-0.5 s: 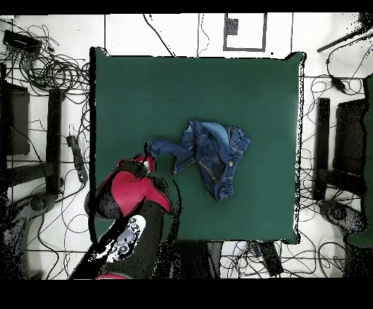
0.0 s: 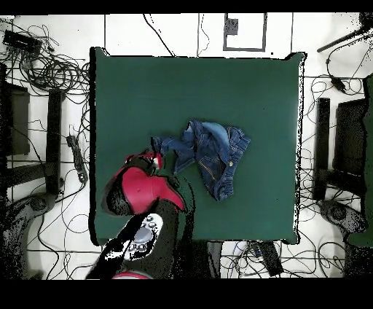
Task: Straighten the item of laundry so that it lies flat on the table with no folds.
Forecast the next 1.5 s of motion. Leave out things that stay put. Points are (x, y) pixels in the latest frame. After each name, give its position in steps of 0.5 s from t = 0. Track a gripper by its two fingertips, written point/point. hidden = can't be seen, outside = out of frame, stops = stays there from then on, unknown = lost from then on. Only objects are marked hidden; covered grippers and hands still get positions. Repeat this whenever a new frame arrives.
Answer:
robot gripper: (154, 149)/(157, 150) (170, 143)/(174, 143) (178, 140)/(182, 141) (173, 135)/(177, 136)

